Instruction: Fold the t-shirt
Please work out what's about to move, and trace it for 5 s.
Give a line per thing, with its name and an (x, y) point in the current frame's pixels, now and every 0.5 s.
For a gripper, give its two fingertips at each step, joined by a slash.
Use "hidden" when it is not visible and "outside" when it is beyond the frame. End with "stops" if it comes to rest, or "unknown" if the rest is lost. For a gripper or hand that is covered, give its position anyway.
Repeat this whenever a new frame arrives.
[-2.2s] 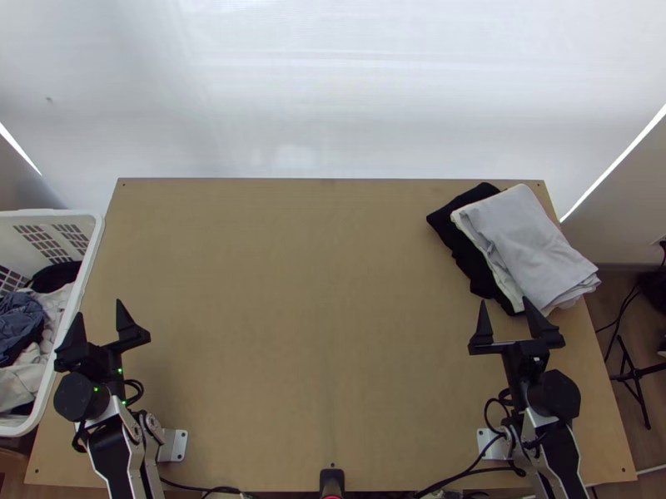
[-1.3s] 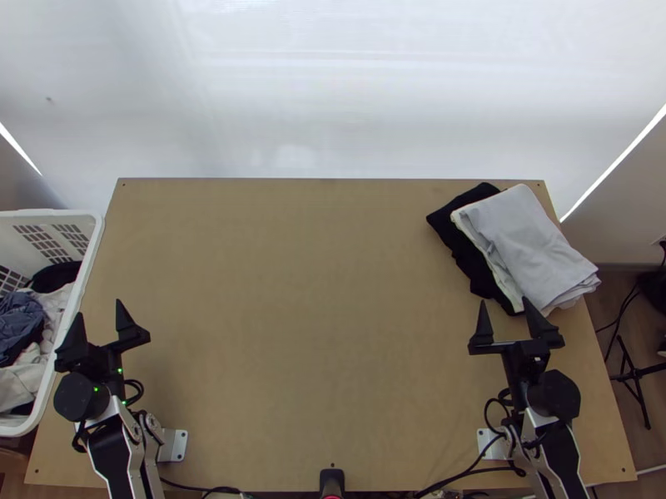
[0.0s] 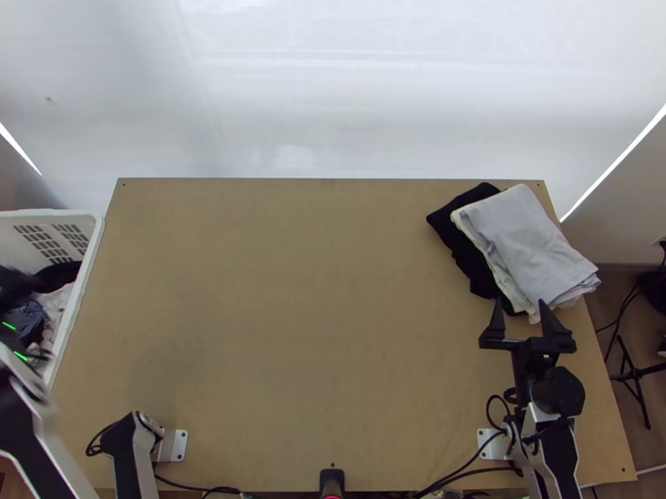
cream t-shirt with orange and black print: (17, 380) (17, 380) (17, 380) (16, 380) (32, 339) (48, 297) (65, 255) (175, 269) (230, 285) (265, 285) (266, 282)
robot's left gripper: outside outside outside outside/(4, 366) outside outside (13, 173)/(13, 173) (237, 205)/(237, 205) (376, 270)/(376, 270) (420, 251)/(434, 261) (387, 195)/(426, 218)
robot's right gripper: (495, 298)/(540, 300) (502, 298)/(547, 302) (499, 299)/(543, 302) (488, 301)/(532, 299) (492, 300)/(537, 298) (500, 301)/(545, 302) (511, 300)/(556, 305) (530, 298)/(576, 310) (563, 295)/(614, 312) (584, 295)/(640, 315) (600, 289)/(658, 310)

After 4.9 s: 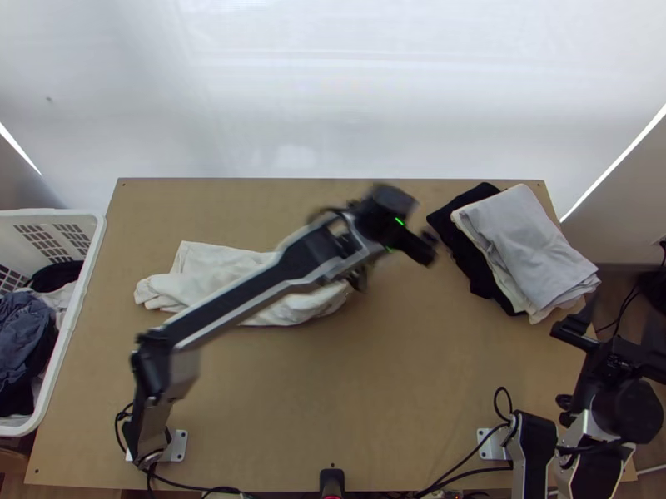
cream t-shirt with orange and black print: (262, 282) (280, 282) (289, 284) stops
robot's left gripper: (400, 208)/(437, 232) (382, 226)/(414, 252) (381, 246)/(406, 279) (272, 167)/(314, 180) (126, 142)/(175, 141) (62, 164)/(112, 155) (34, 172)/(85, 161) (16, 173)/(67, 161) (13, 173)/(64, 160) (9, 170)/(60, 158) (9, 168)/(60, 156)
robot's right gripper: (595, 289)/(652, 310) (577, 301)/(636, 311) (558, 305)/(616, 309) (440, 308)/(473, 285) (347, 355)/(356, 309) (307, 356)/(307, 330) (308, 351)/(305, 325) (318, 331)/(315, 307) (315, 320)/(312, 300) (321, 314)/(319, 294) (322, 304)/(321, 300)

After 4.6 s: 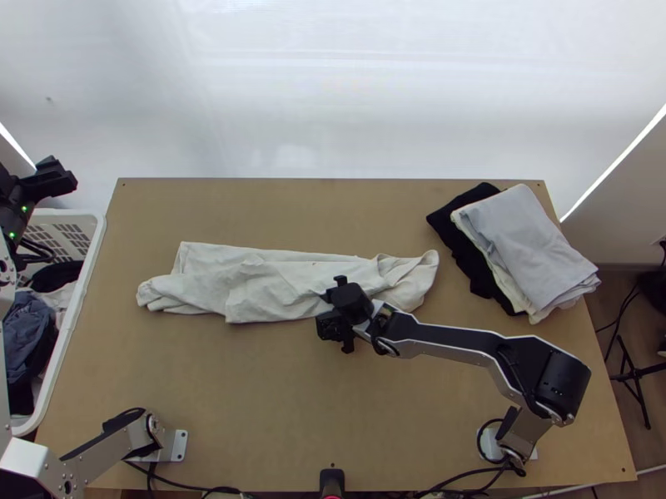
cream t-shirt with orange and black print: (289, 283) (293, 283) (297, 283) (305, 281) (313, 280) (317, 279) (317, 279) (317, 278) (318, 277) (313, 267) (301, 248)
robot's left gripper: (9, 170)/(60, 158) (10, 169)/(60, 156) (77, 191)/(122, 185) (157, 237)/(195, 240) (156, 247)/(190, 251) (159, 252)/(185, 239) (167, 261)/(190, 245) (174, 268)/(196, 252) (179, 268)/(192, 259) (171, 256)/(171, 256) (37, 181)/(37, 181)
robot's right gripper: (322, 314)/(320, 294) (320, 300)/(320, 298) (335, 232)/(336, 231) (401, 211)/(402, 211) (408, 215)/(409, 215) (405, 217)/(406, 217) (403, 216)/(404, 215) (402, 214)/(403, 213) (404, 210)/(404, 210) (411, 206)/(411, 205) (451, 193)/(452, 193)

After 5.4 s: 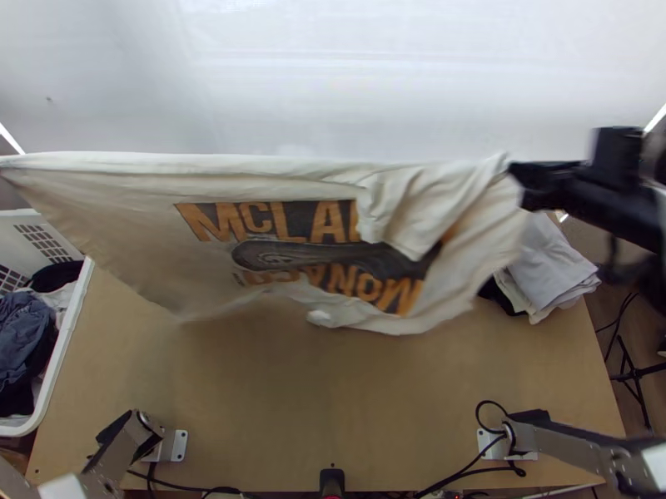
cream t-shirt with orange and black print: (291, 234) (338, 296) (340, 289) (342, 283) (345, 260) (349, 213) (321, 291) (317, 265) (317, 297) (303, 331) (295, 326)
robot's left gripper: outside (30, 221)/(30, 221) (58, 305)/(58, 305) (112, 256)/(112, 256) (82, 103)/(82, 103) (13, 105)/(13, 105) (2, 114)/(2, 114) outside outside outside (116, 184)/(116, 184)
robot's right gripper: (508, 163)/(508, 163) (631, 240)/(632, 239) (661, 301)/(662, 300) (539, 229)/(540, 228) (517, 72)/(518, 71) (590, 157)/(591, 156) (592, 211)/(593, 210) (551, 173)/(552, 172) (581, 251)/(581, 249) (571, 282)/(571, 280) (433, 220)/(433, 219)

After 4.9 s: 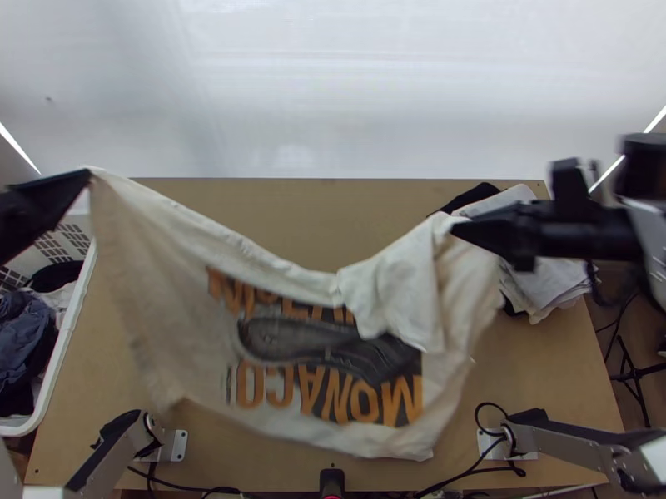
cream t-shirt with orange and black print: (291, 331) (310, 310) (300, 278) (299, 282) stops
robot's left gripper: (99, 174)/(99, 174) (149, 194)/(149, 194) (146, 177)/(146, 177) (159, 183)/(159, 183) (174, 188)/(178, 182) (147, 184)/(165, 166) (162, 245)/(191, 242) (155, 254)/(186, 254) (148, 257)/(181, 257) (140, 282)/(172, 285) (130, 342)/(162, 349)
robot's right gripper: (444, 226)/(444, 225) (418, 199)/(418, 199) (414, 182)/(414, 182) (412, 190)/(412, 190) (396, 195)/(407, 197) (411, 215)/(439, 225) (432, 334)/(457, 344) (424, 352)/(438, 357) (421, 349)/(432, 352) (418, 352)/(424, 353) (417, 348)/(417, 348)

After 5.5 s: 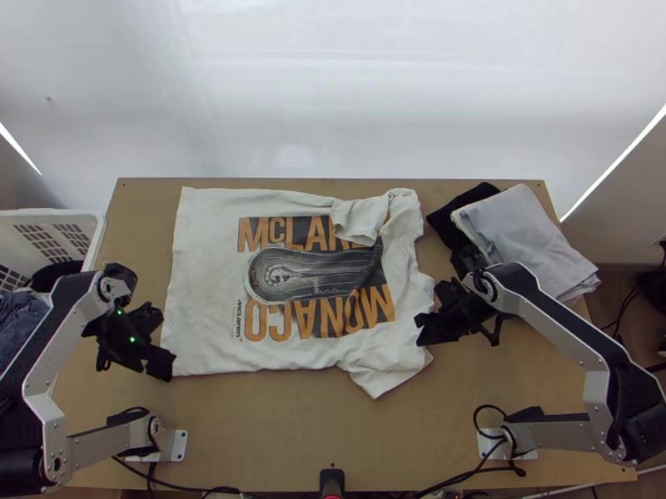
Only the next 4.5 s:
cream t-shirt with orange and black print: (298, 286) (298, 286) (298, 286) (298, 271) (293, 235) (294, 254) (314, 337) (288, 220) (302, 162) (307, 154)
robot's left gripper: (141, 373)/(171, 384) (150, 371)/(178, 382) (171, 375)/(173, 376) (162, 330)/(162, 330) (126, 233)/(126, 233) (18, 188)/(18, 188) outside outside (52, 116)/(52, 116) (23, 86)/(23, 86)
robot's right gripper: (416, 344)/(417, 344) (417, 343)/(417, 343) (419, 340)/(419, 340) (428, 314)/(428, 314) (447, 216)/(447, 216) (560, 230)/(560, 229) (641, 277)/(641, 277) (583, 78)/(583, 78) (529, 62)/(529, 62) (562, 84)/(563, 84)

